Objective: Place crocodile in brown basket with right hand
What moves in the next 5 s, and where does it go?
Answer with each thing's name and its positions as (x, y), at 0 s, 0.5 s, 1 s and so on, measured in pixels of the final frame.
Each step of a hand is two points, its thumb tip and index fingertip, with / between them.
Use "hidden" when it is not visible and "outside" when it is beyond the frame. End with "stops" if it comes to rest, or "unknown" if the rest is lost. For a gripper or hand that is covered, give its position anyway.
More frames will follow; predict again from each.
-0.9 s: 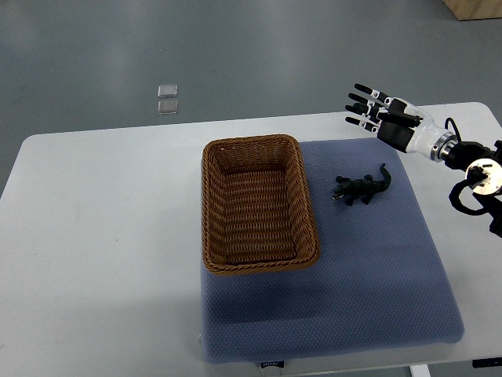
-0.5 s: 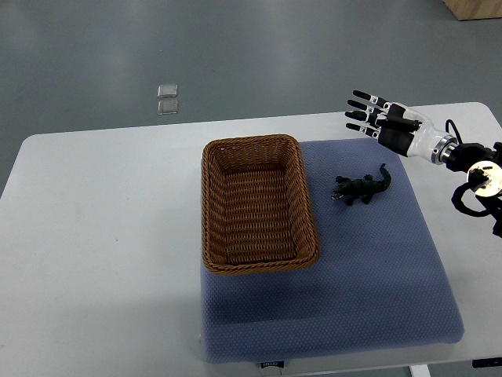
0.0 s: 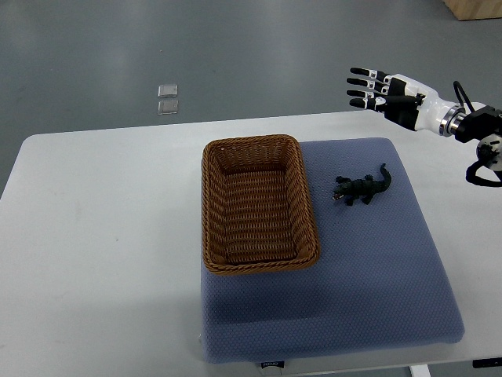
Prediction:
white and black robot hand: (375, 102)/(351, 71) (343, 126)/(318, 74) (355, 168)/(309, 127) (376, 186)/(323, 156) (380, 193)/(329, 164) (380, 199)/(332, 170) (375, 201)/(328, 172) (375, 202)/(331, 174) (374, 202)/(336, 178) (372, 198)/(339, 180) (372, 196)/(339, 179)

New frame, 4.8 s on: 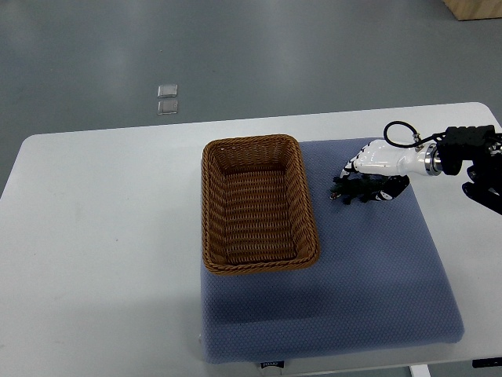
dark toy crocodile: (360, 185) (359, 182) (359, 178) (357, 170) (340, 143) (299, 129) (270, 164) (254, 191) (255, 203) stops
white and black robot hand: (372, 197)/(339, 181) (372, 194)/(340, 176) (372, 190)/(341, 172) (371, 183)/(340, 162) (356, 157)/(327, 133) (313, 141)/(278, 121) (288, 174)/(250, 157) (277, 182)/(235, 155) (290, 155)/(253, 107) (329, 130)/(316, 94) (376, 93)/(360, 69)

